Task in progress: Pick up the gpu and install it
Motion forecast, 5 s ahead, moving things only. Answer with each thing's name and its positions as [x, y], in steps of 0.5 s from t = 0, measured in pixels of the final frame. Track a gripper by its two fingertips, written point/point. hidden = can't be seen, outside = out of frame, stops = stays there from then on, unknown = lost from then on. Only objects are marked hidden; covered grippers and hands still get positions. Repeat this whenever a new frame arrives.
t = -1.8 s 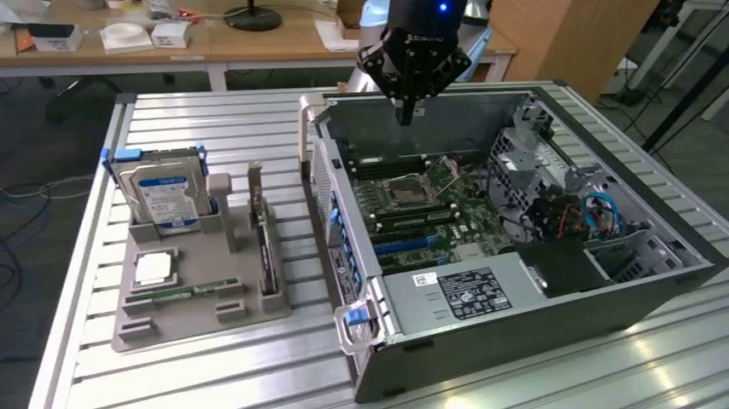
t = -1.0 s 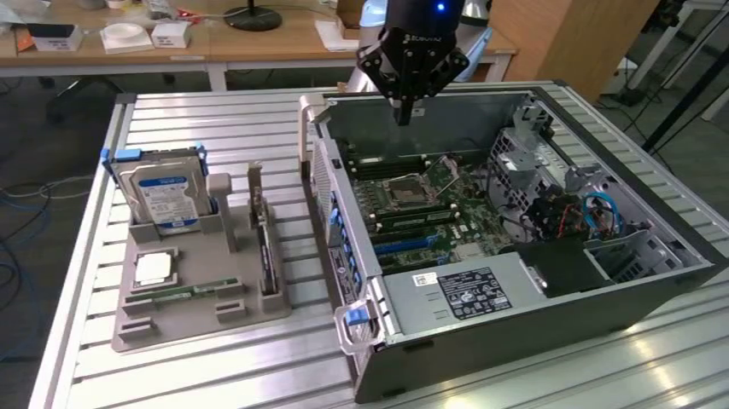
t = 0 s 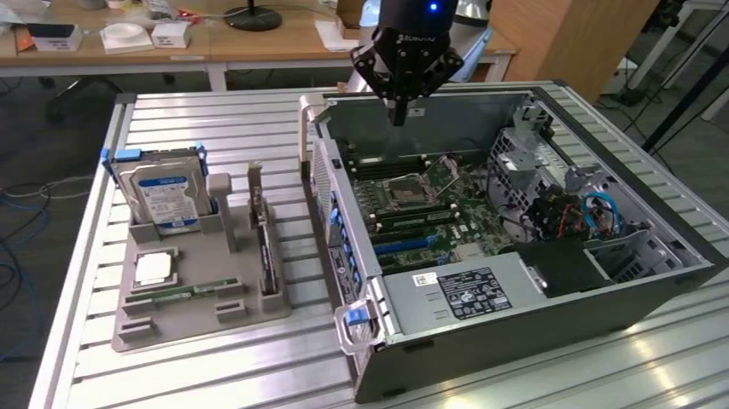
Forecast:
gripper: [395, 123]/[394, 123] [392, 123]/[391, 123] [388, 123]/[388, 123] [385, 124]/[384, 124] [381, 124]/[380, 124] [376, 124]/[375, 124] [372, 125]/[371, 125] [369, 125]/[368, 125] [365, 125]/[364, 125] [360, 126]/[360, 126] [355, 126]/[355, 126]

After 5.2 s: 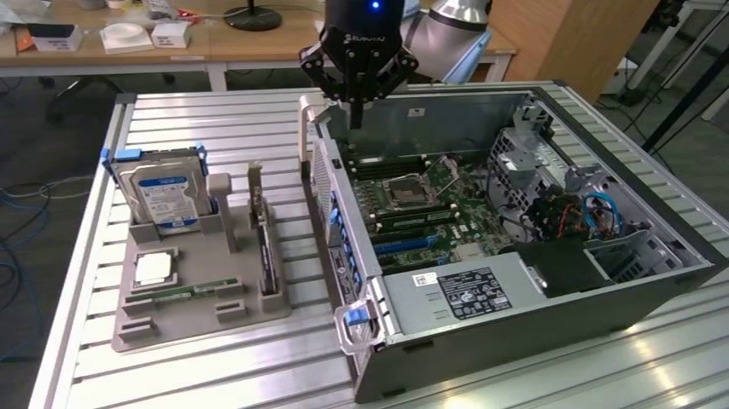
gripper: [353, 126]/[352, 126] [348, 127]/[347, 127] [344, 127]/[344, 127] [339, 127]/[339, 127] [335, 128]/[334, 128] [330, 128]/[329, 128] [325, 128]/[324, 128] [319, 129]/[318, 129] [312, 129]/[312, 129] [307, 130]/[306, 130] [302, 130]/[301, 130]

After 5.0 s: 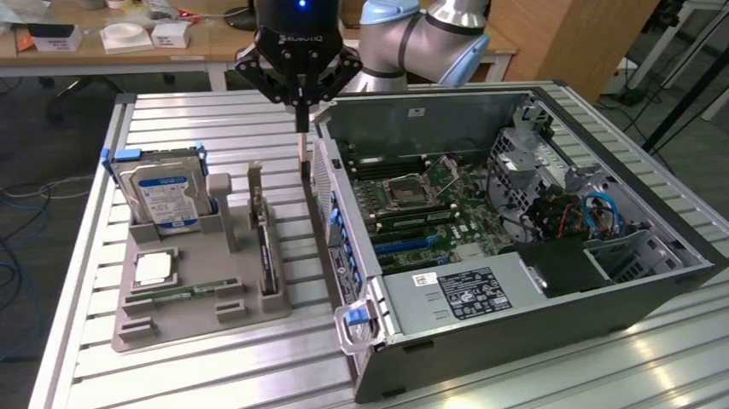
gripper: [302, 130]/[301, 130] [297, 130]/[296, 131] [292, 131]/[291, 131] [288, 131]/[288, 131] [284, 131]/[284, 131] [280, 132]/[280, 132] [276, 132]/[276, 132] [272, 132]/[271, 133] [267, 133]/[266, 133] [263, 133]/[262, 133] [259, 133]/[258, 133]

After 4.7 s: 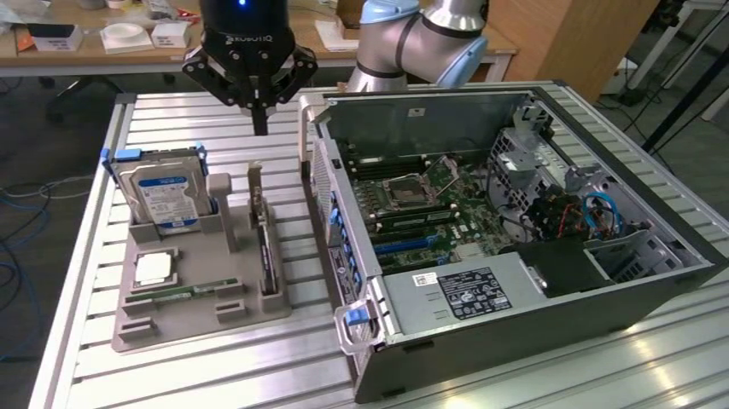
gripper: [261, 133]/[260, 133] [257, 134]/[257, 134] [253, 134]/[253, 134] [250, 134]/[249, 134] [246, 134]/[245, 134] [242, 135]/[242, 135] [242, 135]/[242, 135] [242, 135]/[242, 135] [243, 135]/[241, 135] [251, 135]/[233, 135] [258, 140]/[229, 141]

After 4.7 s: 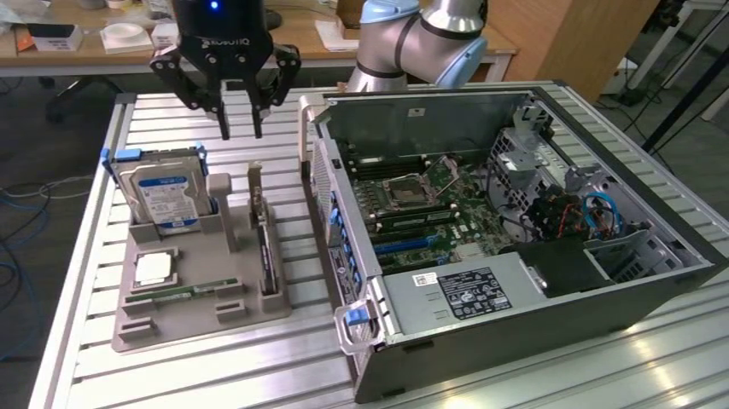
gripper: [255, 136]/[230, 137] [258, 142]/[230, 143] [259, 149]/[231, 150] [260, 156]/[232, 158] [261, 161]/[232, 163] [261, 166]/[233, 168] [262, 170]/[234, 172] [262, 174]/[234, 176] [263, 177]/[235, 179] stops

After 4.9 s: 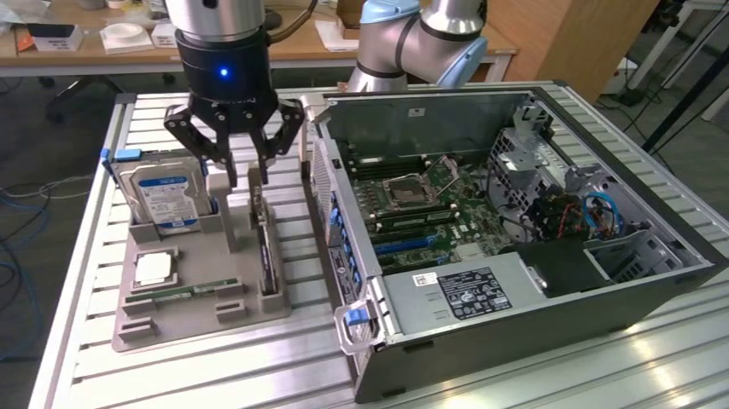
gripper: [263, 182]/[236, 184] [264, 185]/[236, 187] [264, 189]/[237, 191] [265, 193]/[238, 196] [265, 199]/[238, 201] [267, 203]/[241, 206] [271, 208]/[244, 211] [273, 215]/[246, 218] [274, 222]/[248, 225] [276, 228]/[250, 230] [277, 232]/[251, 235]

